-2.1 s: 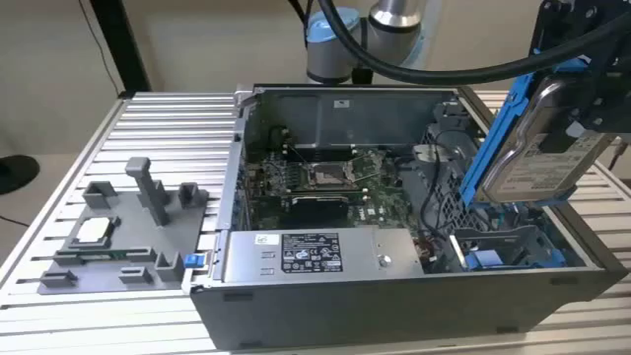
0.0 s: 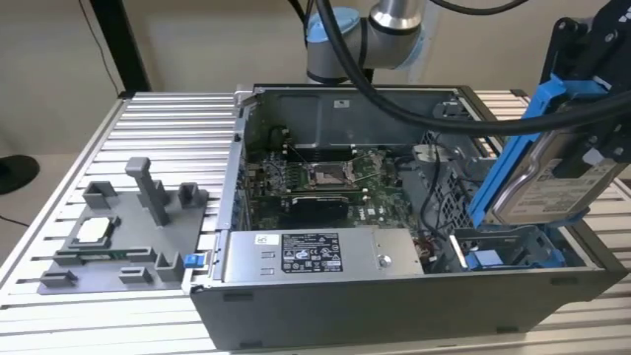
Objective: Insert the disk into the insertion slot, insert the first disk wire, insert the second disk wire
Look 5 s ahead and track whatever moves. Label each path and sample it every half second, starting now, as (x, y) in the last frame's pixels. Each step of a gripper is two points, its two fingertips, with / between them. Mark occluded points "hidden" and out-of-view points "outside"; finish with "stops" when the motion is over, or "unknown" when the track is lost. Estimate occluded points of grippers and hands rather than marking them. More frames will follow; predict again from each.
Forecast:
hard disk in blue caddy: (549, 157) (547, 164) (545, 172) (543, 180) (540, 186) (533, 189) (526, 191) (521, 196) (517, 201) (514, 206) (512, 210)
gripper: (554, 163)/(554, 163) (548, 170)/(548, 170) (544, 178)/(544, 178) (546, 184)/(546, 184) (546, 190)/(546, 190) (537, 192)/(537, 192) (530, 193)/(530, 193) (527, 199)/(527, 199) (523, 203)/(523, 203) (519, 209)/(519, 209) (517, 211)/(517, 211)

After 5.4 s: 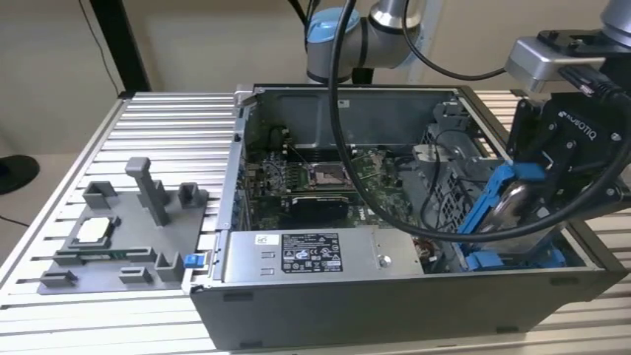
hard disk in blue caddy: (510, 214) (502, 229) (494, 243) (487, 258) (482, 266) stops
gripper: (514, 201)/(526, 218) (504, 174)/(549, 236) (511, 162)/(560, 224) (514, 157)/(564, 219) (509, 158)/(557, 218) (502, 155)/(548, 212) (496, 152)/(542, 207) (493, 151)/(539, 205) (492, 151)/(539, 204) (490, 151)/(540, 204) (507, 184)/(507, 184)

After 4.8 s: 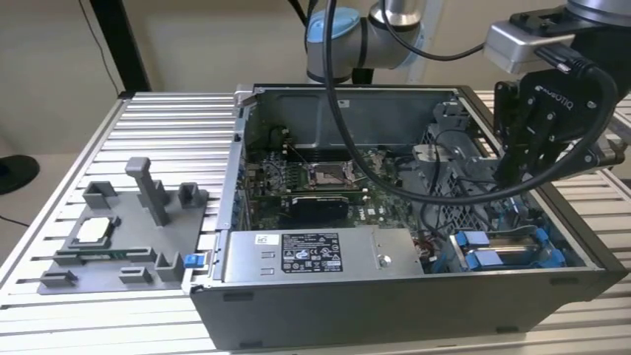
gripper: (490, 151)/(540, 204) (507, 184)/(507, 184) (507, 184)/(507, 184) (513, 189)/(513, 189) (518, 194)/(518, 194) (517, 199)/(517, 199) (516, 200)/(516, 200) (515, 200)/(515, 200) (515, 200)/(515, 200) (520, 199)/(520, 199) (523, 198)/(523, 198)

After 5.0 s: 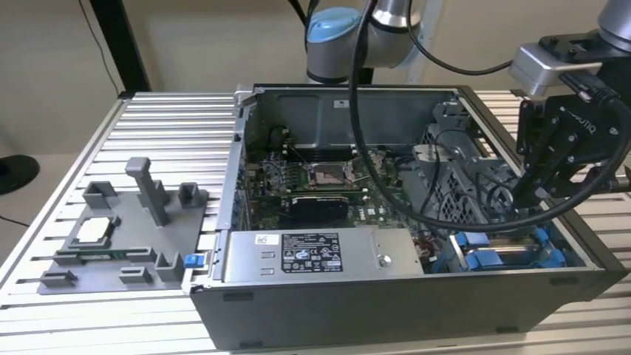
black disk wire with connector: (496, 189) (498, 189) (499, 190) (500, 192) (501, 193) (501, 194) (501, 196) (501, 199) stops
gripper: (523, 198)/(523, 198) (529, 199)/(529, 199) (527, 202)/(527, 202) (525, 205)/(525, 205) (524, 206)/(524, 206) (525, 208)/(525, 208) (525, 212)/(525, 212) (526, 215)/(526, 215) (527, 218)/(527, 218) stops

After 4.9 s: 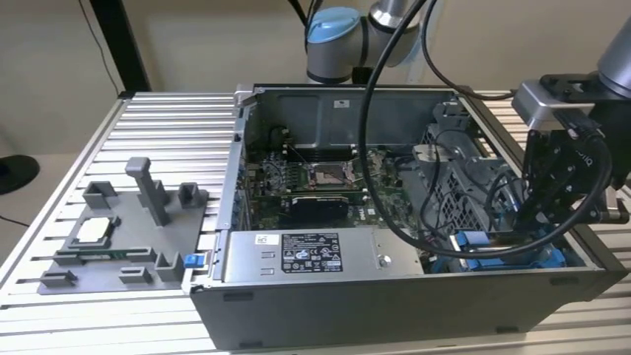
gripper: (526, 221)/(526, 221) (524, 223)/(524, 223) (521, 223)/(521, 223) (521, 223)/(521, 223) (521, 224)/(521, 224) (521, 225)/(521, 225) (521, 225)/(521, 225) (519, 228)/(519, 228) (516, 231)/(516, 231) (518, 228)/(518, 228) (525, 219)/(525, 219)

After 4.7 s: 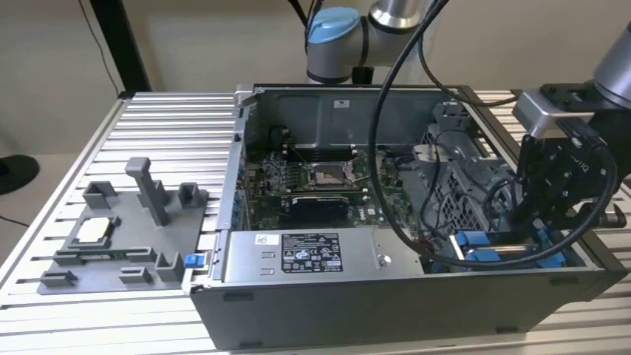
gripper: (521, 225)/(521, 225) (528, 215)/(528, 215) (533, 210)/(533, 210) (544, 209)/(544, 209) (547, 208)/(547, 208) (547, 208)/(547, 208) (534, 175)/(578, 231) (532, 177)/(576, 234) (532, 179)/(576, 235) stops

